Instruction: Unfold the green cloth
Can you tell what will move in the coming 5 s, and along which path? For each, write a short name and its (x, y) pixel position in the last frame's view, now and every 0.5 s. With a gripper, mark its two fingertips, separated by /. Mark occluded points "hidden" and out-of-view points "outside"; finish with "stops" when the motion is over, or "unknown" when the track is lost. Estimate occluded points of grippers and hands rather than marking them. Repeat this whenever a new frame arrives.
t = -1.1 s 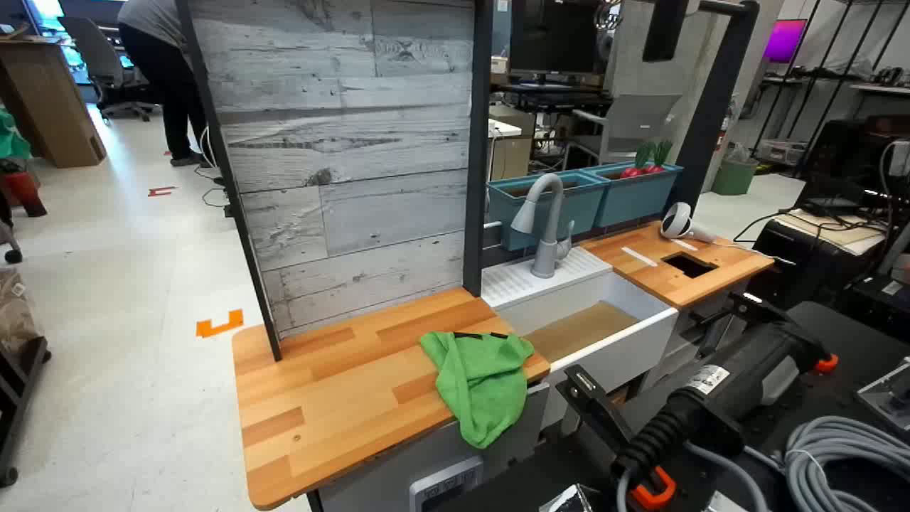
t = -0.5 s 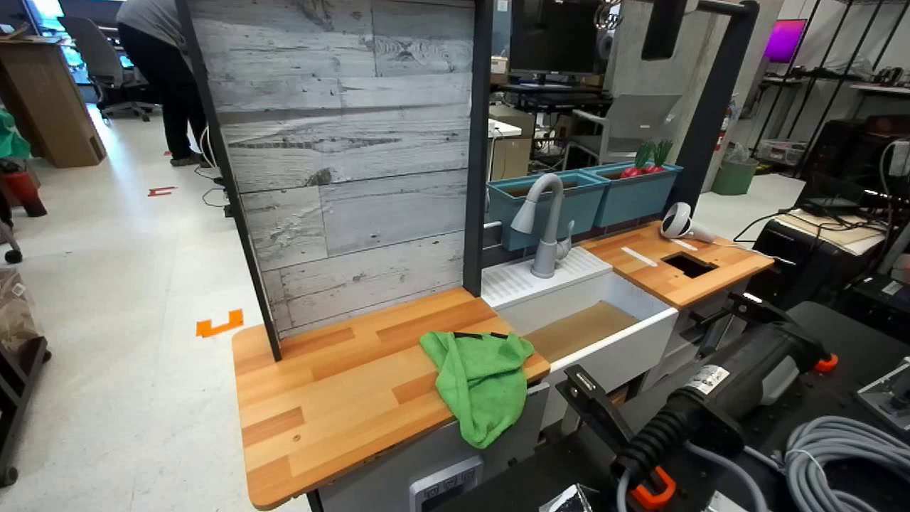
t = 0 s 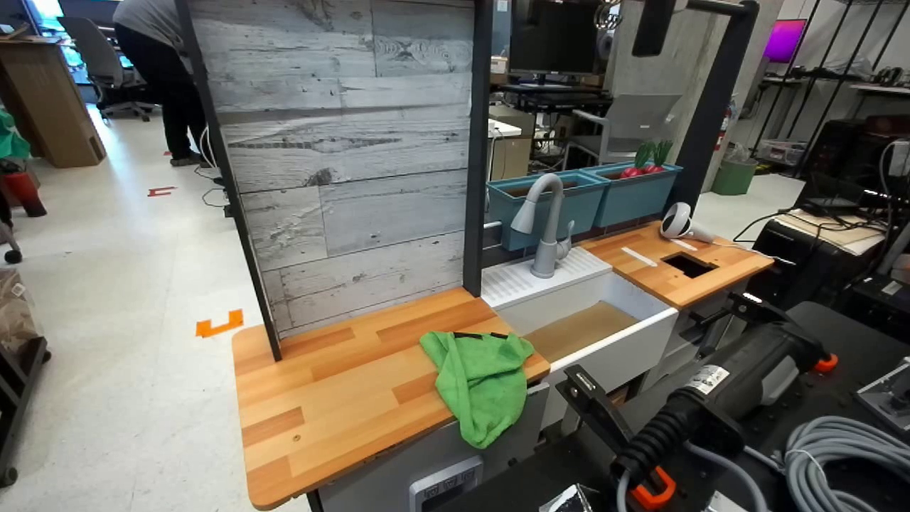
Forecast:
gripper: (642, 52)/(533, 28) (580, 78)/(494, 56) (581, 190)/(510, 185) (598, 270)/(535, 272) (593, 273)/(531, 275) (568, 326)/(508, 334) (550, 348)/(509, 355) (529, 351)/(522, 352) (515, 344)/(513, 344) (473, 291)/(472, 291) (430, 285)/(428, 285)

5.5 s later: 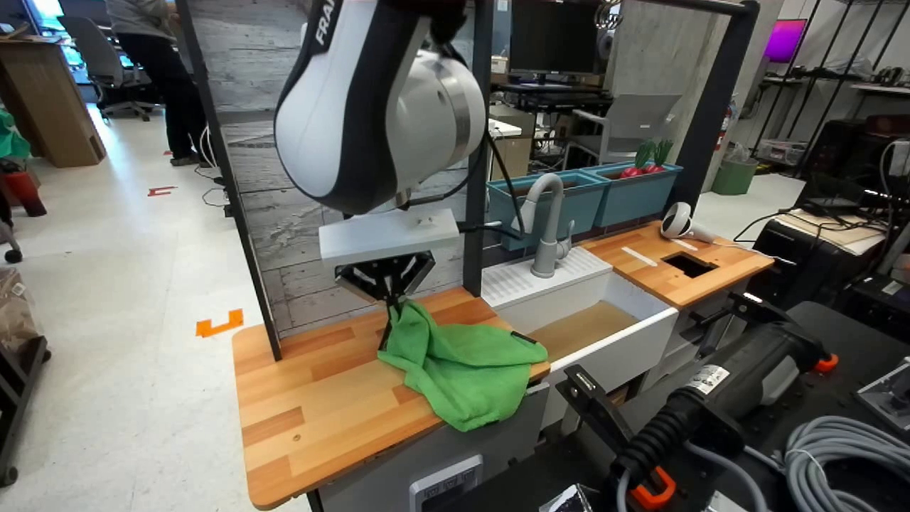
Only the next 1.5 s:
gripper: (396, 314)/(394, 314) (357, 360)/(355, 360) (370, 355)/(336, 364) (405, 343)/(343, 357)

